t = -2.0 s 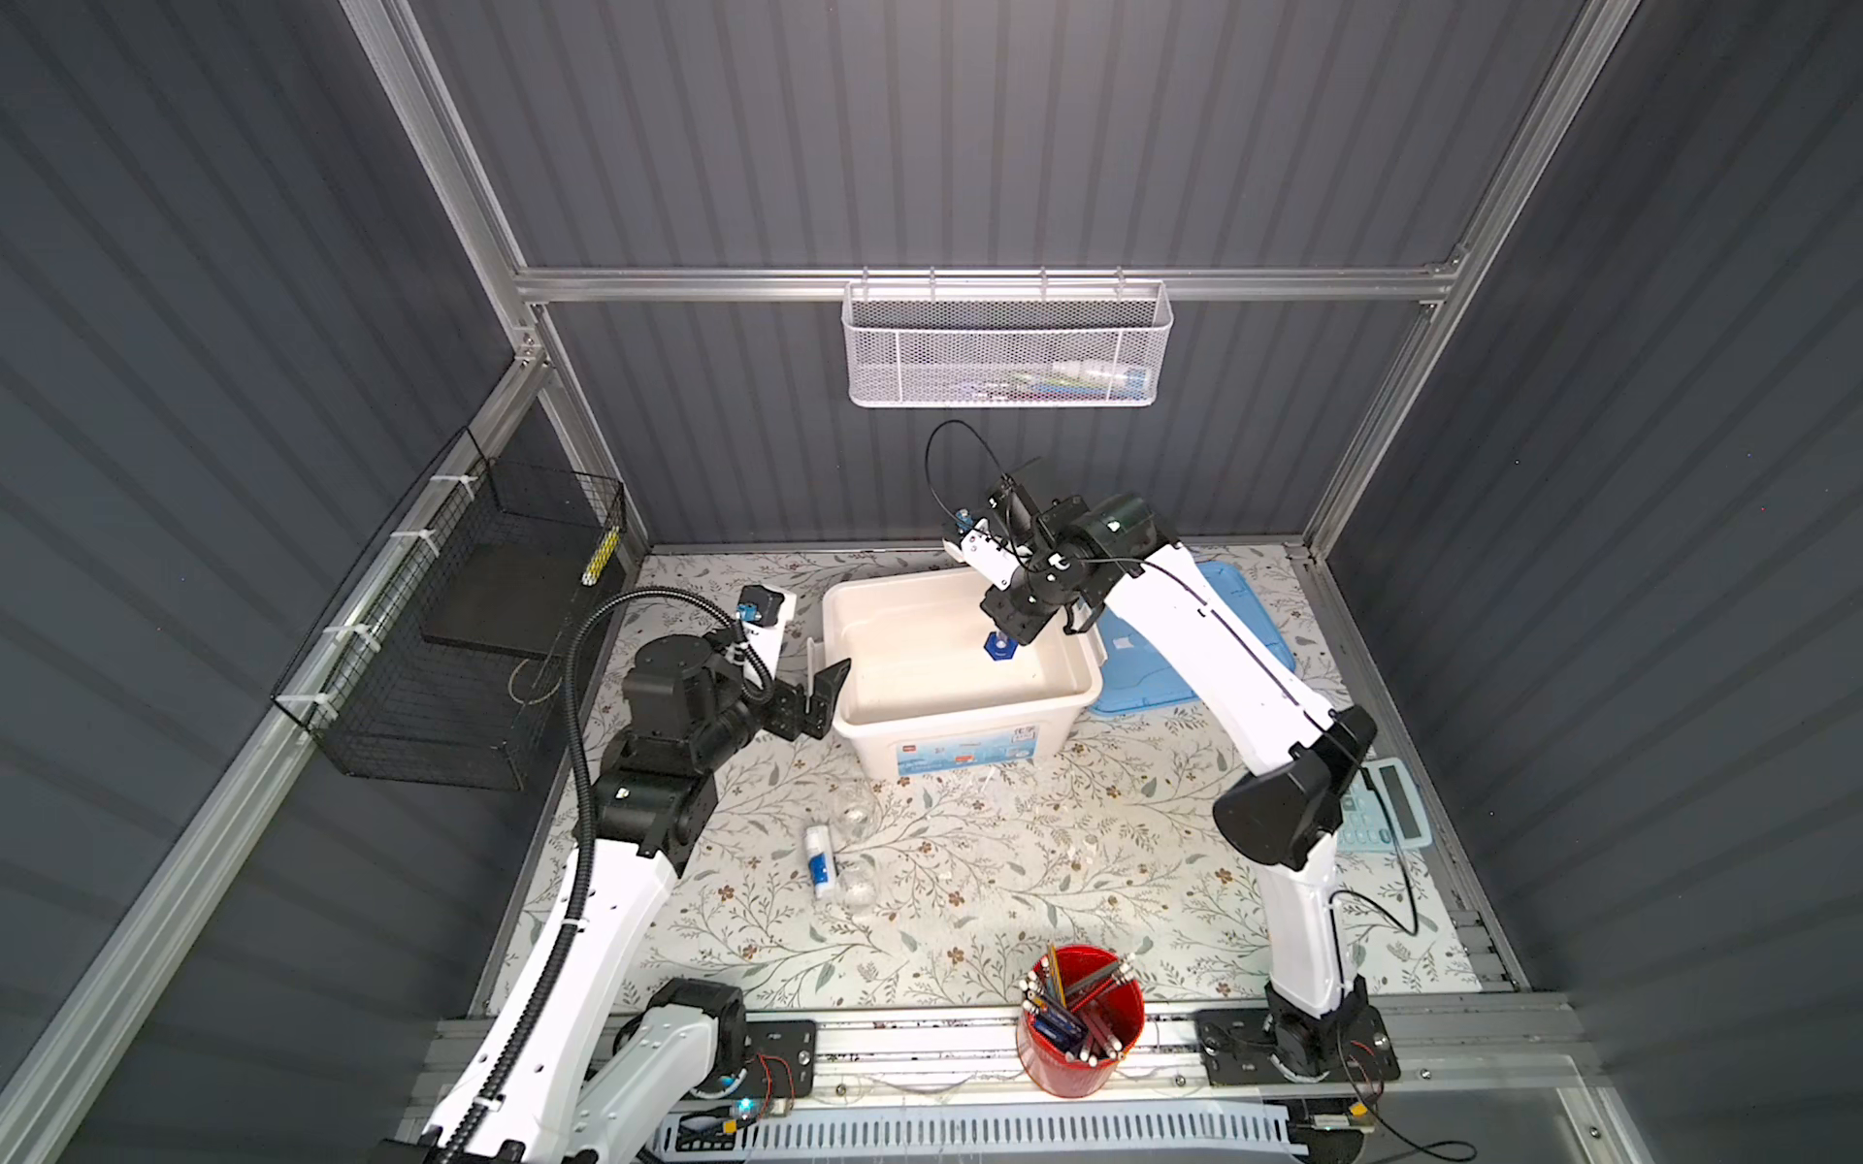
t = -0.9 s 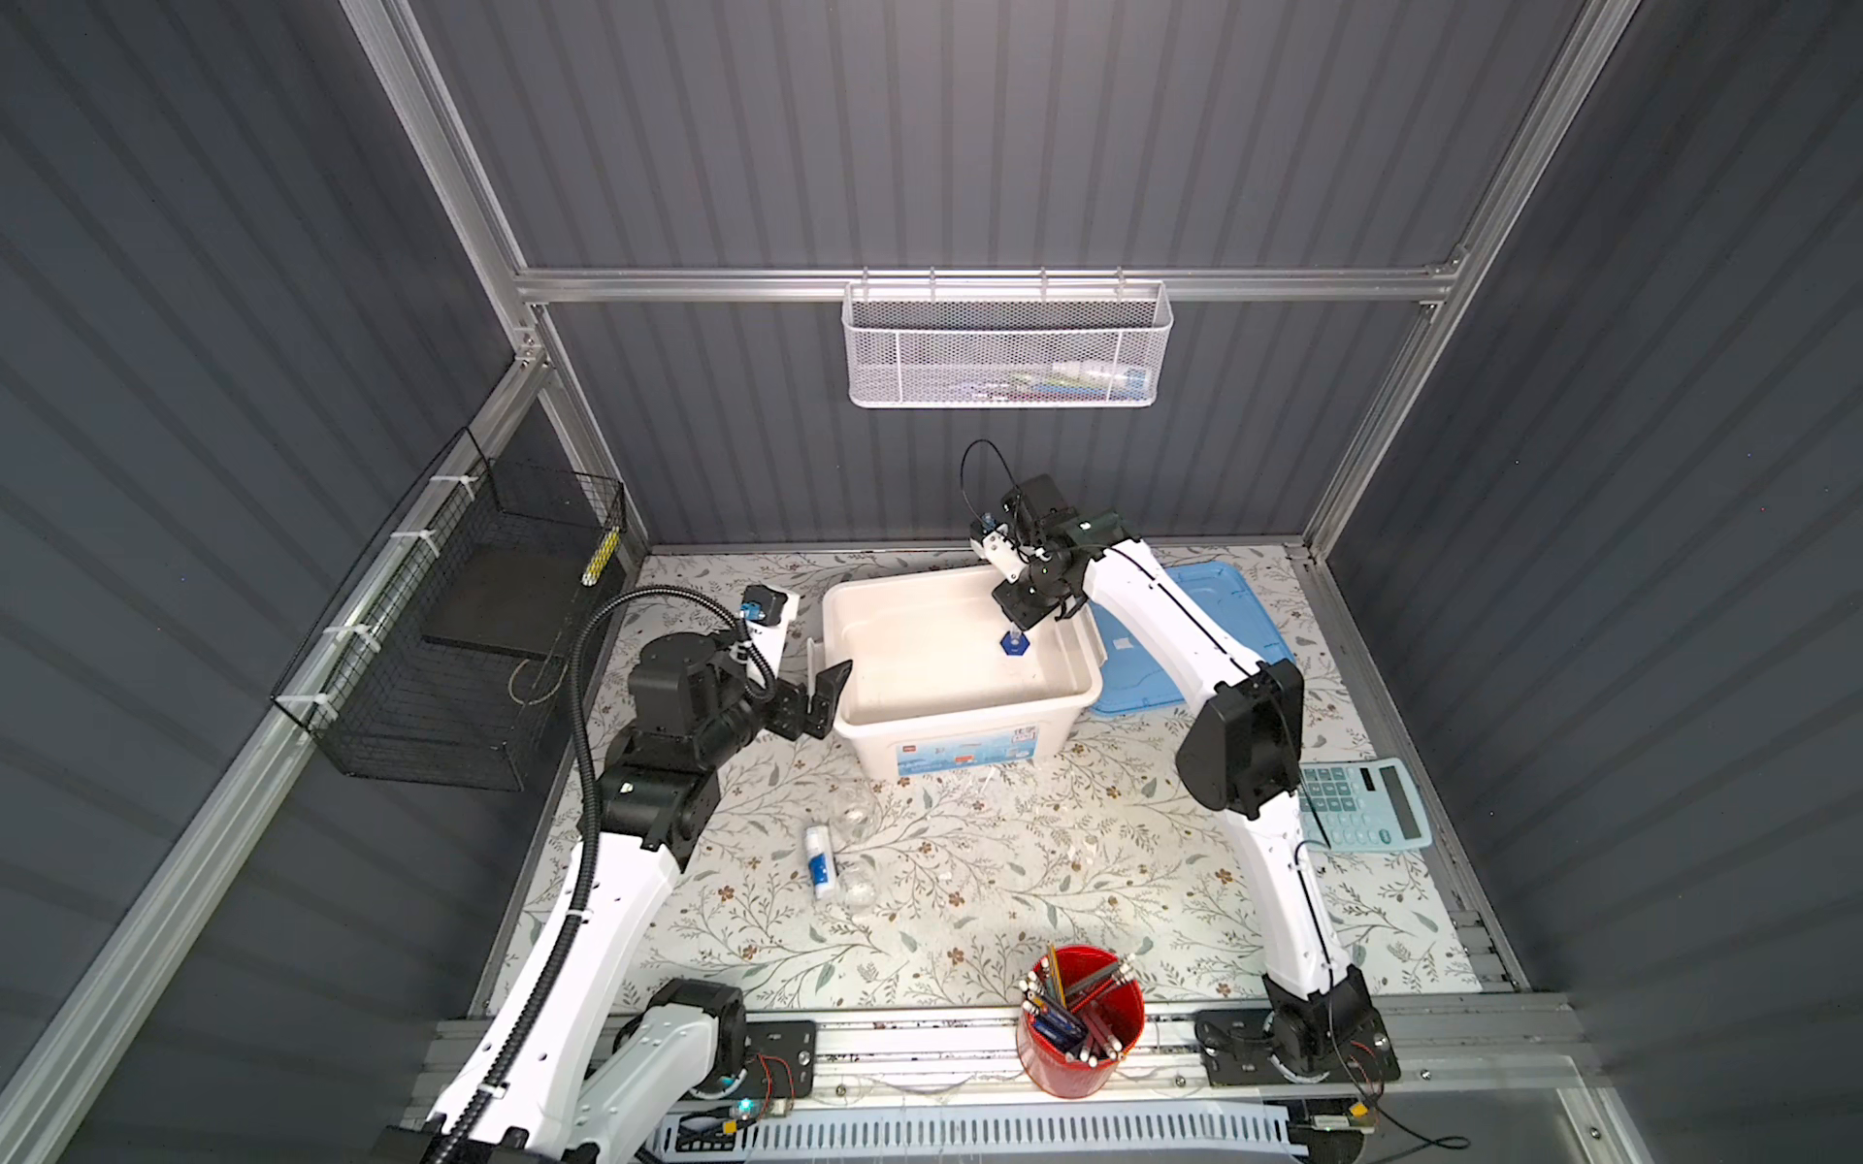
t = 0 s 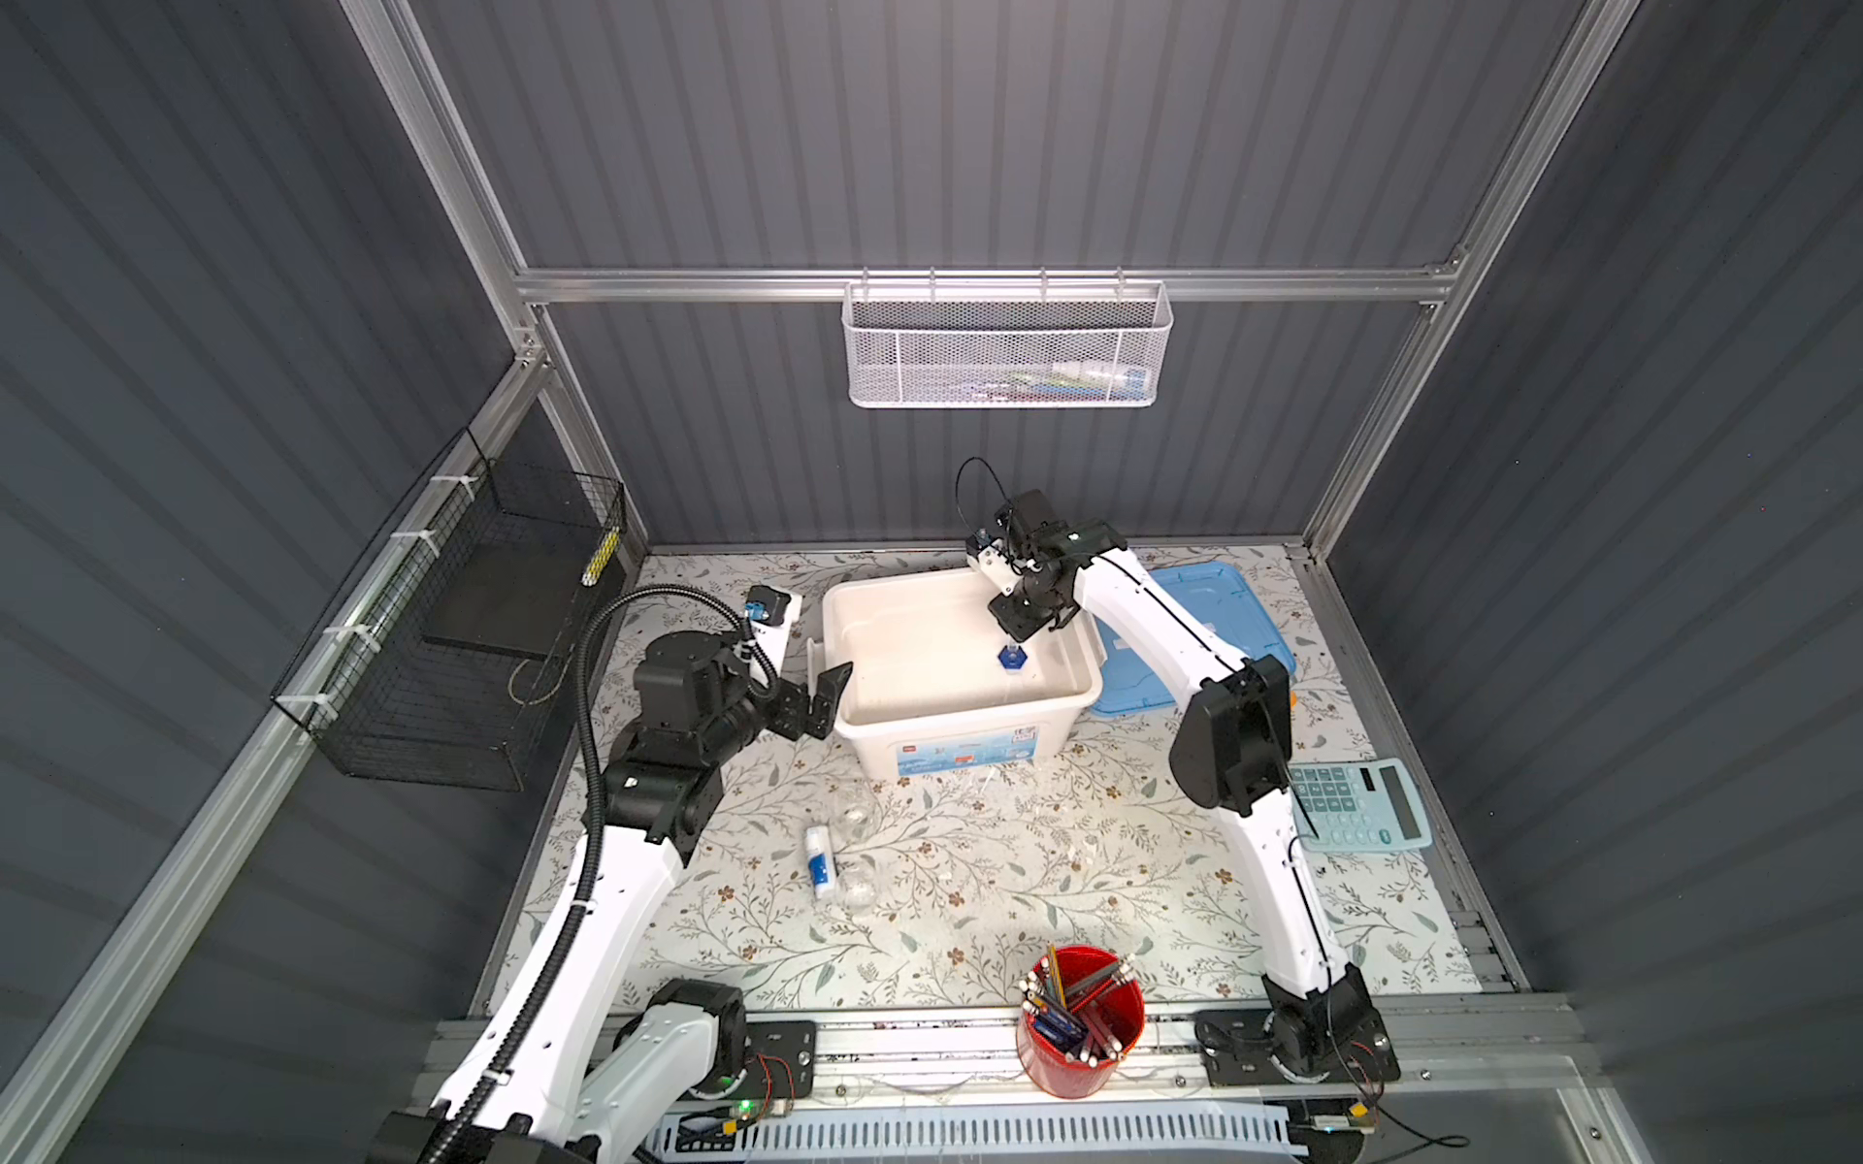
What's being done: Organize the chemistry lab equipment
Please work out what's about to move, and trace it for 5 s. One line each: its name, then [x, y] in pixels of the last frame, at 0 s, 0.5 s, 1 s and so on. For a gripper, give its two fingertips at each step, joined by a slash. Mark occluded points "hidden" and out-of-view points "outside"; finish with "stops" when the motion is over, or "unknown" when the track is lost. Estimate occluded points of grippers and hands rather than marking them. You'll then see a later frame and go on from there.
robot's left gripper: [774, 636]/[847, 666] [774, 636]/[847, 666] [774, 636]/[847, 666] [774, 636]/[847, 666] [773, 636]/[847, 666] [773, 636]/[846, 666] [767, 648]/[841, 677] [766, 695]/[837, 729] [758, 735]/[825, 753] [773, 747]/[830, 777] [796, 763]/[840, 792]
robot's right gripper: [1007, 625]/[1013, 620] [1006, 627]/[1013, 622] [1003, 626]/[1013, 618] [1003, 625]/[1014, 617] [1008, 619]/[1020, 609] [1012, 610]/[1027, 598] [1024, 584]/[1042, 570] [1064, 586]/[1087, 570] [1082, 604]/[1108, 588] stops

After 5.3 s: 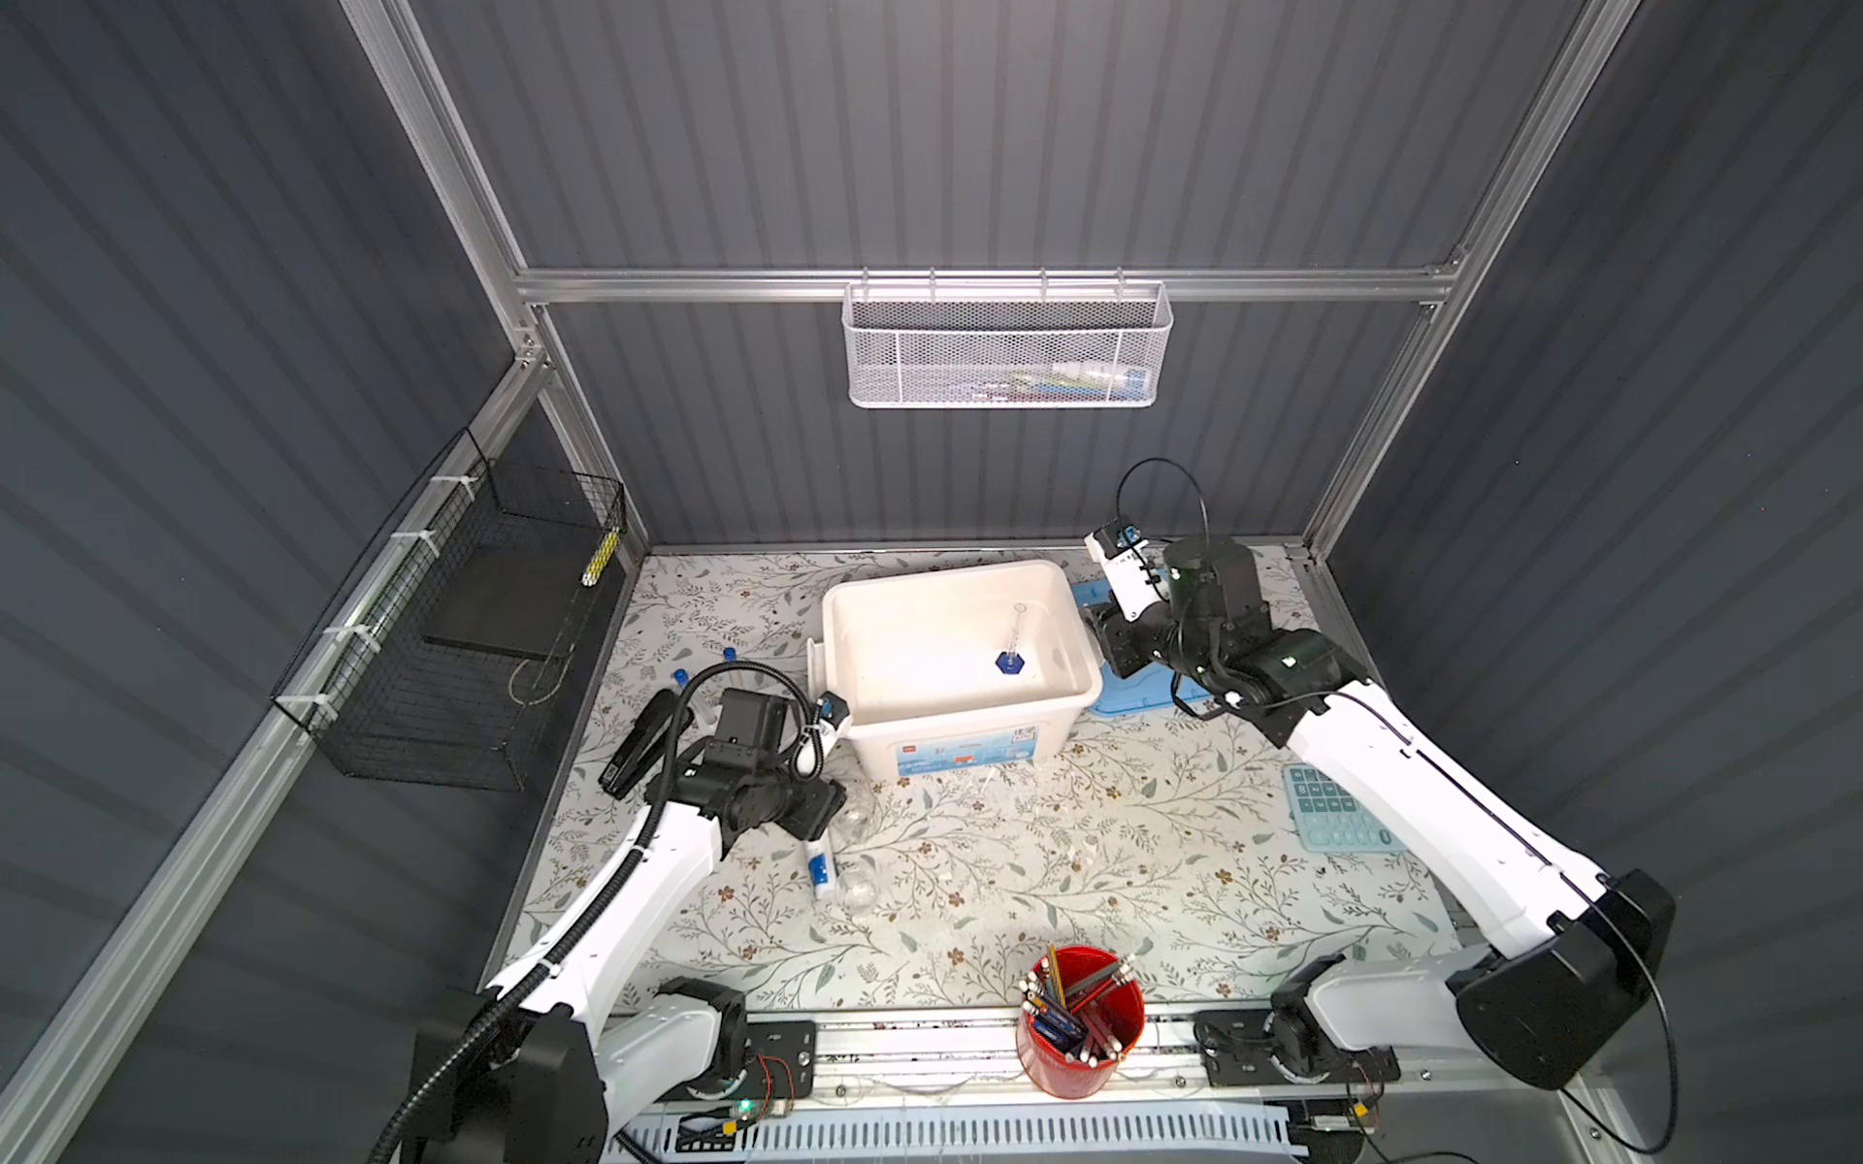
robot's left gripper: [805, 775]/[843, 801] [824, 768]/[854, 790] [812, 778]/[845, 809] [808, 809]/[836, 845] [802, 821]/[826, 852] [808, 797]/[833, 827] [790, 768]/[825, 795] stops
robot's right gripper: [1082, 613]/[1108, 597] [1085, 615]/[1112, 599] [1087, 615]/[1114, 600] [1087, 615]/[1114, 602] [1088, 620]/[1116, 608] [1061, 648]/[1085, 634] [969, 753]/[991, 734] [913, 799]/[935, 782] [860, 778]/[882, 761] [853, 757]/[875, 743] [855, 737]/[878, 726]

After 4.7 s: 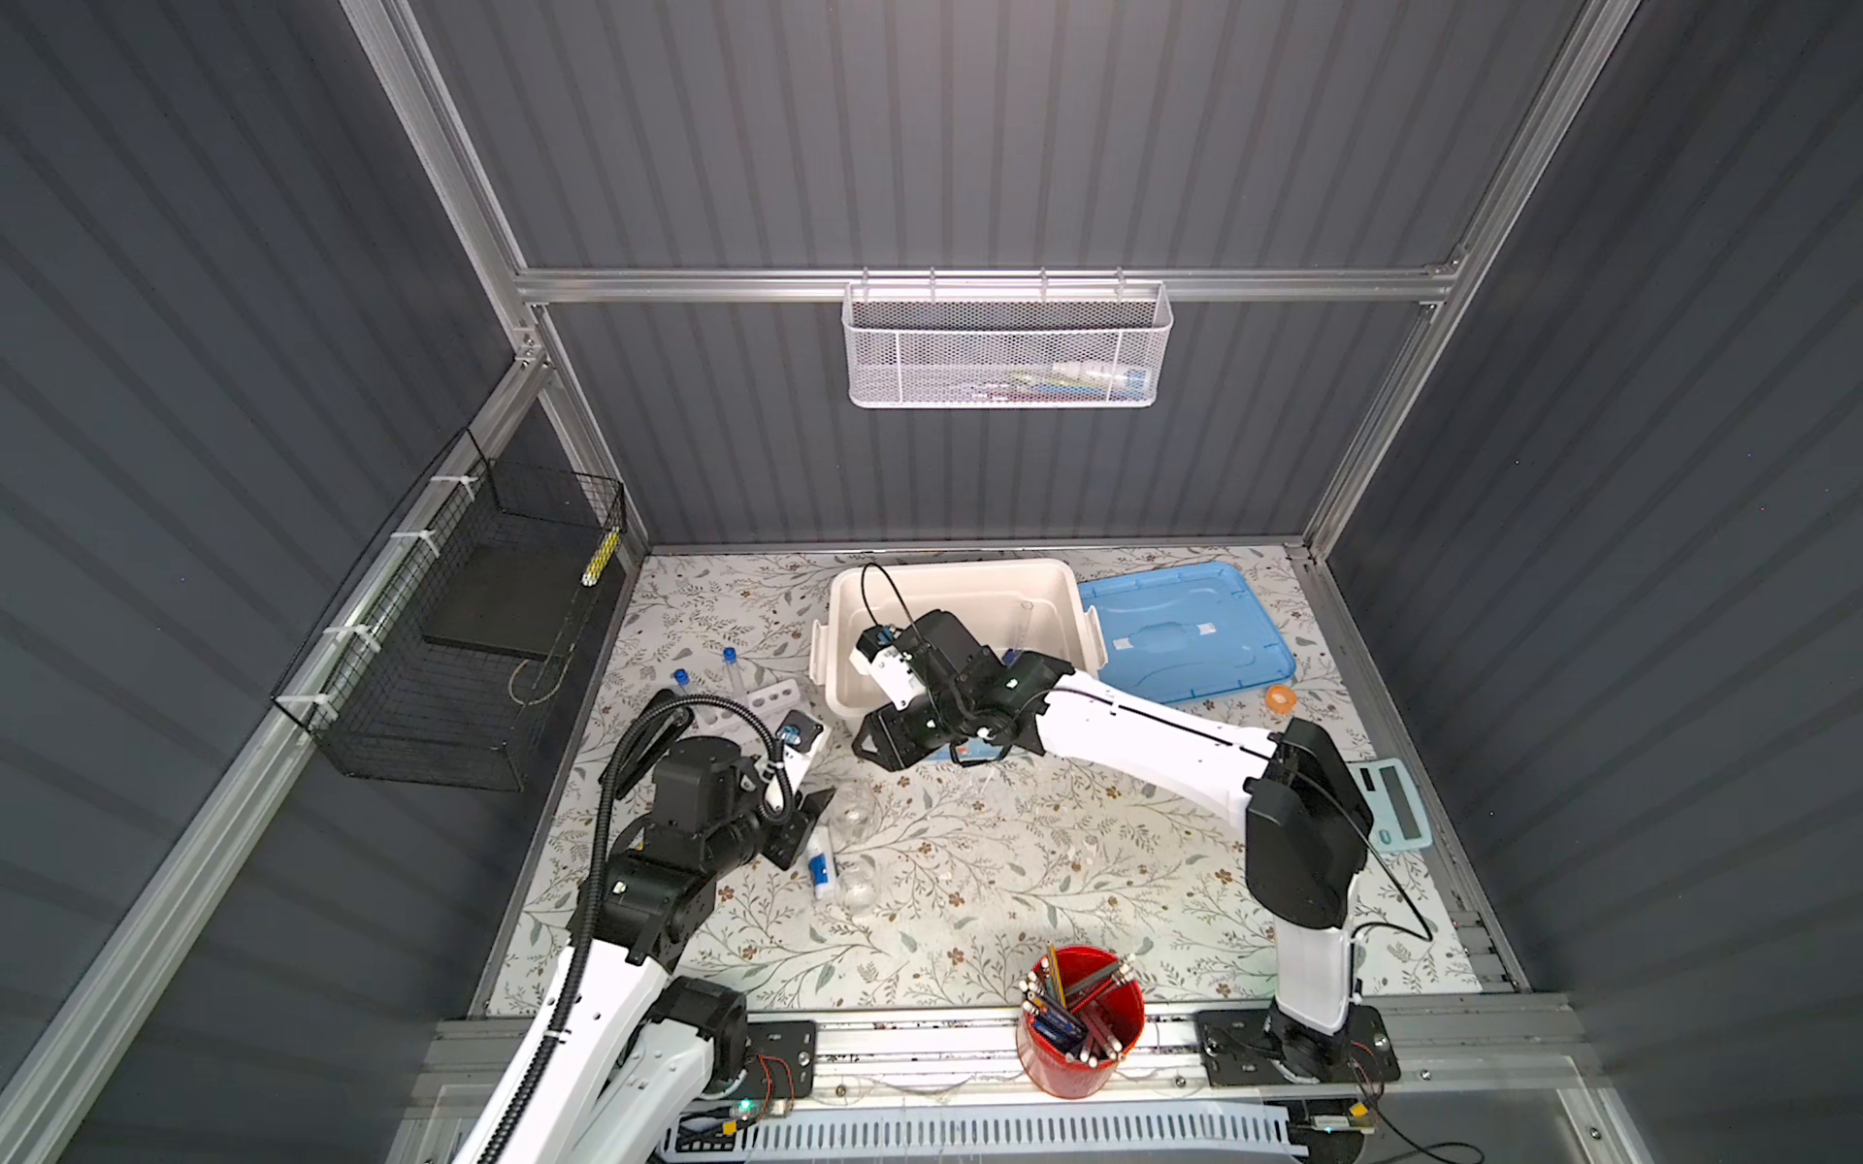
robot's left gripper: [798, 769]/[831, 793] [809, 778]/[838, 801] [820, 782]/[843, 803] [823, 781]/[845, 802] [827, 790]/[847, 809] [832, 790]/[847, 805] stops
robot's right gripper: [855, 749]/[877, 736] [858, 744]/[880, 731] [999, 715]/[1020, 703] [1088, 665]/[1114, 658] [1122, 655]/[1148, 652] [1136, 656]/[1161, 655] [1152, 658]/[1176, 659] stops

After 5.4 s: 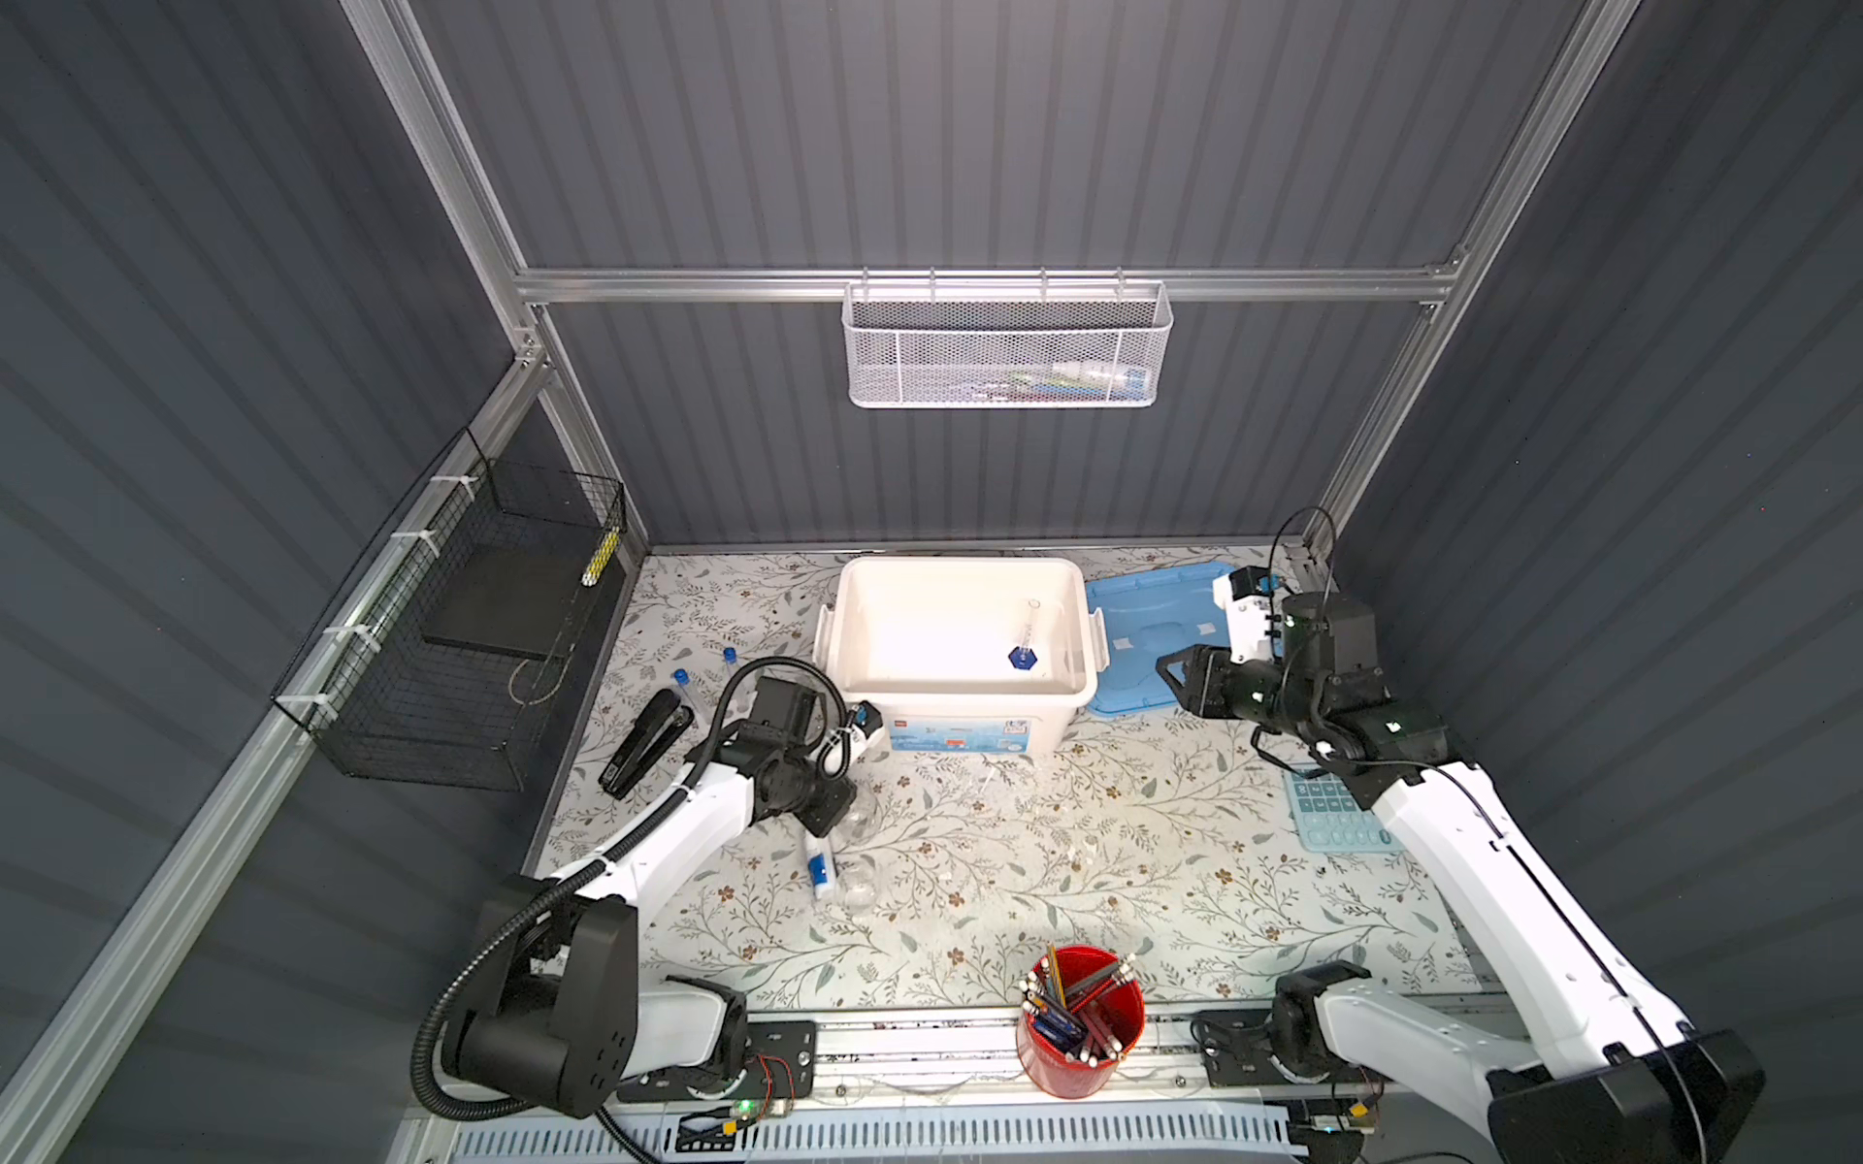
clear glass beaker: [853, 815] [853, 815] [853, 815] [856, 808] [863, 758] [875, 688] [901, 610] [897, 622] [907, 650] stops
robot's left gripper: [845, 792]/[853, 800] [846, 794]/[850, 798] [847, 790]/[850, 793] [847, 788]/[849, 790] [851, 743]/[854, 746] [858, 663]/[861, 667] [885, 589]/[888, 592] [885, 606]/[887, 608] [896, 633]/[899, 635] [902, 636]/[904, 638] [905, 648]/[907, 650]

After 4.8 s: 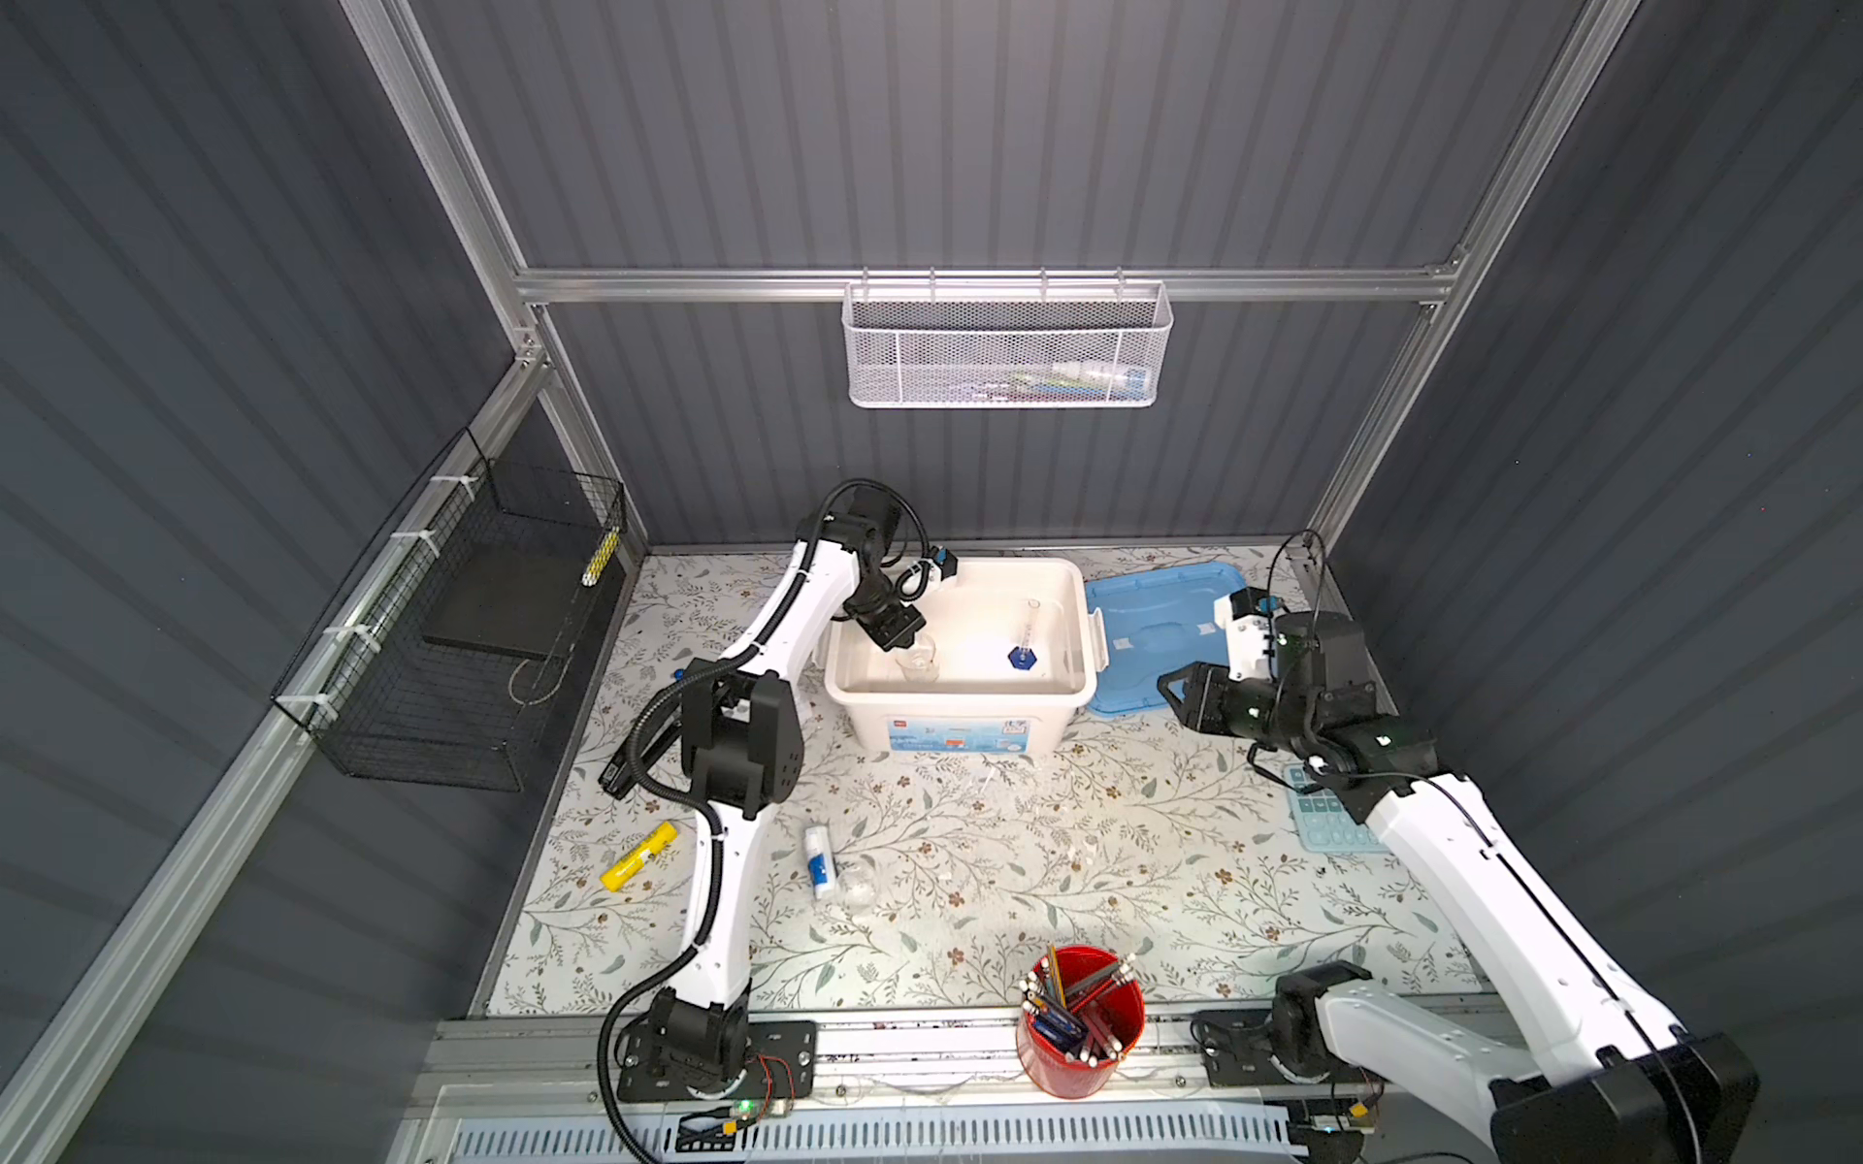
robot's left gripper: [904, 641]/[906, 643] [906, 647]/[908, 650] [915, 654]/[917, 656] [915, 656]/[917, 659] [911, 648]/[919, 658] [912, 646]/[922, 657] [915, 625]/[925, 637] [914, 598]/[925, 611] [890, 576]/[905, 594] [803, 611]/[833, 626] [770, 726]/[803, 740]
robot's right gripper: [1161, 682]/[1183, 686] [1159, 685]/[1182, 689] [1159, 688]/[1181, 691] [1158, 689]/[1180, 693] [1157, 688]/[1180, 692] [1157, 689]/[1180, 692] [1158, 688]/[1180, 692] [1159, 689]/[1181, 693] [1158, 690]/[1182, 693] [1124, 680]/[1151, 676] [1046, 730]/[1073, 716]

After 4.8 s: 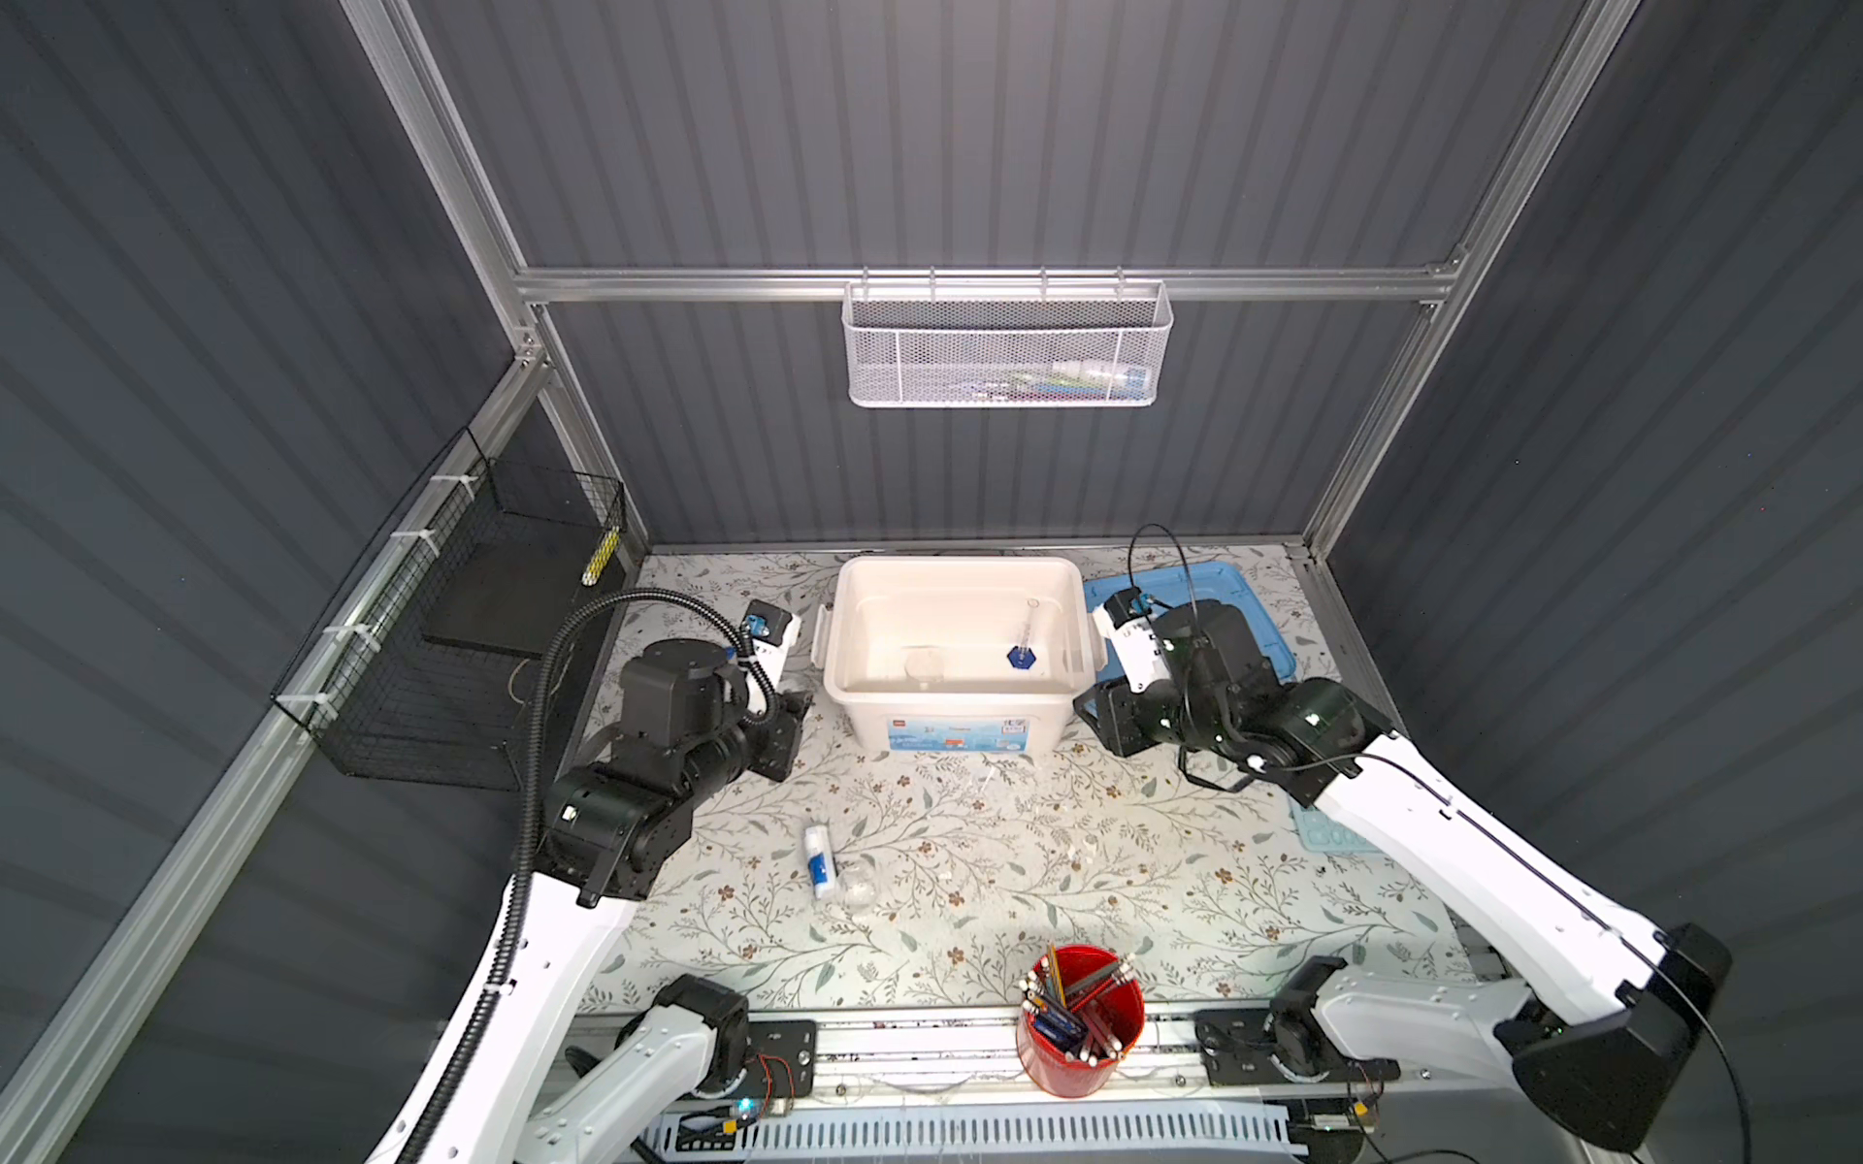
robot's left gripper: [779, 686]/[811, 699] [730, 744]/[771, 755] [659, 750]/[752, 746] [615, 755]/[713, 733] [609, 759]/[707, 734] [614, 758]/[712, 734] [625, 756]/[722, 736] [636, 753]/[732, 737] [651, 749]/[745, 738] [682, 713]/[774, 711] [721, 691]/[808, 697]
robot's right gripper: [1077, 704]/[1104, 695] [966, 811]/[991, 789] [880, 865]/[906, 835] [870, 892]/[891, 863] [864, 890]/[884, 862] [871, 882]/[889, 858] [872, 875]/[881, 862] [871, 871]/[873, 868] [880, 869]/[880, 869] [918, 813]/[918, 813] [944, 744]/[946, 742]

